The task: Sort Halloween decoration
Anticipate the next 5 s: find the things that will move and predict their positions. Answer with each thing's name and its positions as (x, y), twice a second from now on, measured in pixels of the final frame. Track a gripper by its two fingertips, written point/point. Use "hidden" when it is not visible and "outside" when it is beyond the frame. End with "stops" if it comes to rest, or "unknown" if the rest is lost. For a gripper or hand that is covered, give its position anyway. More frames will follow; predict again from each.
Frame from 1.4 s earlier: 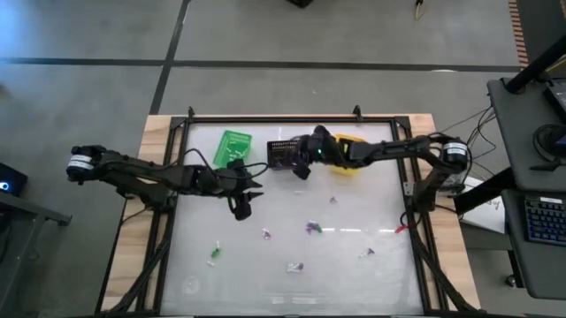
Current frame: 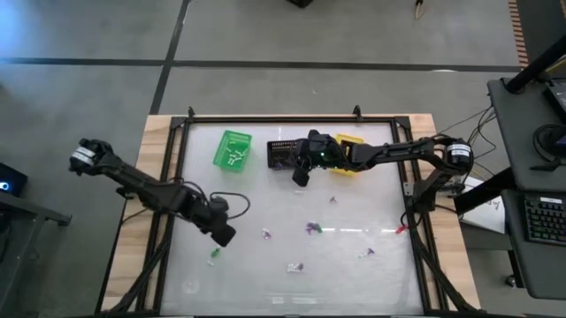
white toy bone: (218, 245) hidden hidden hidden hidden (221, 233) hidden hidden hidden (237, 158) (237, 158)
robot's left gripper: (221, 233)/(224, 235) (216, 238)/(220, 240) (216, 239)/(221, 241) (216, 240)/(220, 242) (217, 238)/(218, 238) (229, 222)/(229, 222) (232, 170)/(232, 170) (231, 147)/(231, 147) (233, 143)/(238, 147) (248, 176)/(251, 182) (245, 217)/(244, 225)
robot's right gripper: (286, 160)/(289, 153) (286, 162)/(288, 155) (285, 163)/(288, 156) (285, 163)/(288, 156) (285, 163)/(288, 157) (287, 167)/(290, 161) (289, 169)/(291, 163) (289, 169)/(291, 163) (289, 169)/(291, 163) (286, 185)/(288, 179) (289, 212)/(290, 206)

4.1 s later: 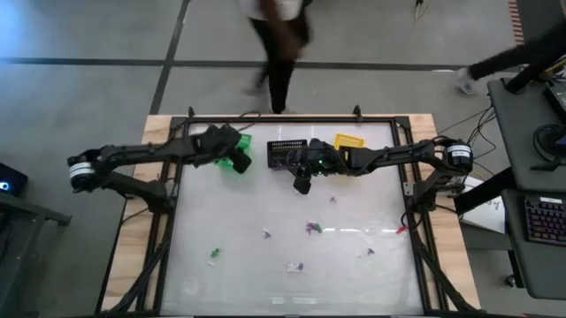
robot's left gripper: (239, 144)/(244, 149) (248, 185)/(251, 192) (242, 222)/(240, 230) (230, 213)/(228, 222) (228, 205)/(227, 213) (229, 205)/(227, 213) (229, 205)/(227, 213) (230, 204)/(228, 212) (231, 203)/(230, 211) stops
robot's right gripper: (289, 169)/(291, 163) (287, 191)/(288, 186) (291, 215)/(292, 209) (335, 217)/(340, 213) (334, 196)/(340, 192) (331, 198)/(338, 195) (327, 203)/(334, 199) (329, 201)/(331, 200) (318, 197)/(318, 197) (287, 151)/(287, 151) (287, 148)/(290, 147)

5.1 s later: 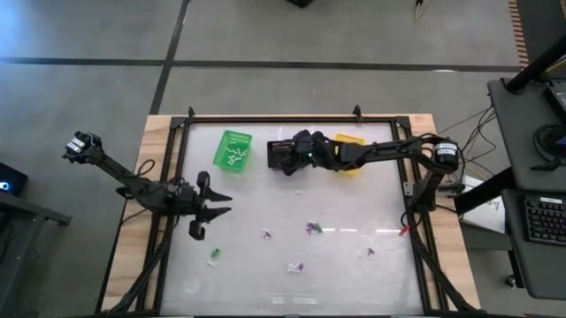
white toy bone: (298, 193) hidden hidden hidden (279, 192) (262, 177) (239, 157) (233, 155) stops
robot's left gripper: (232, 200)/(231, 208) (235, 197)/(236, 205) (236, 196)/(237, 204) (237, 197)/(238, 205) (238, 198)/(238, 206) (233, 192)/(233, 200) (219, 180)/(219, 188) (220, 181)/(220, 189) (228, 191)/(228, 198) (223, 232)/(224, 237) (213, 247)/(215, 252)
robot's right gripper: (286, 149)/(289, 147) (290, 195)/(290, 191) (298, 192)/(299, 186) (299, 195)/(299, 194) (288, 194)/(288, 194) (262, 175)/(262, 175) (240, 155)/(240, 155) (234, 152)/(235, 151) (235, 158)/(238, 152) (263, 179)/(265, 171) (284, 196)/(285, 188)

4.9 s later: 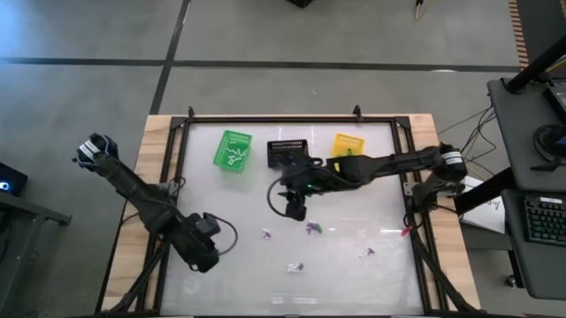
green Halloween decoration: hidden hidden hidden hidden hidden (247, 223) (257, 203) (260, 200) (261, 198) hidden hidden
robot's left gripper: (214, 245)/(217, 251) (214, 250)/(218, 258) (214, 246)/(218, 254) (217, 247)/(217, 247) (241, 226)/(241, 226) (249, 223)/(249, 223) (259, 199)/(259, 199) (262, 200)/(262, 201) (259, 193)/(261, 204) (246, 174)/(250, 187) (249, 177)/(253, 190)
robot's right gripper: (280, 193)/(282, 185) (291, 204)/(292, 196) (287, 206)/(288, 198) (287, 206)/(288, 198) (277, 215)/(277, 207) (266, 217)/(266, 208) (260, 206)/(261, 194) (259, 202)/(259, 198) (260, 201)/(260, 200) (301, 158)/(301, 158) (338, 150)/(338, 150)

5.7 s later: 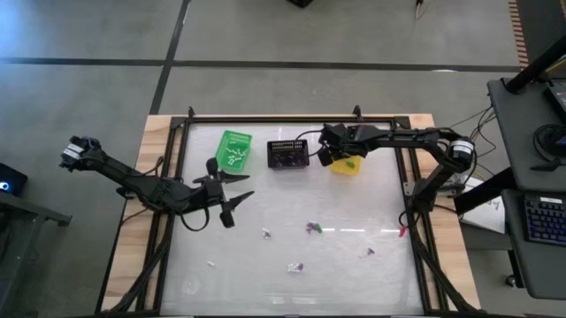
robot's left gripper: (250, 177)/(254, 190) (253, 197)/(253, 211) (262, 219)/(260, 231) (263, 224)/(262, 235) (263, 219)/(264, 230) stops
robot's right gripper: (336, 151)/(341, 149) (322, 161)/(326, 158) (311, 182)/(314, 179) (307, 196)/(309, 193) (305, 197)/(307, 194) stops

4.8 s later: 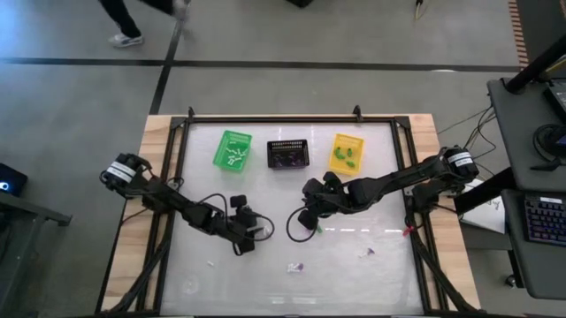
robot's right gripper: (303, 199)/(305, 196) (303, 198)/(305, 195) (303, 197)/(305, 193) (303, 197)/(305, 193) (303, 197)/(305, 194) (302, 197)/(304, 194) (304, 169)/(306, 167) (302, 178)/(304, 175) (302, 178)/(304, 176) (309, 187)/(312, 185) (341, 193)/(344, 191)

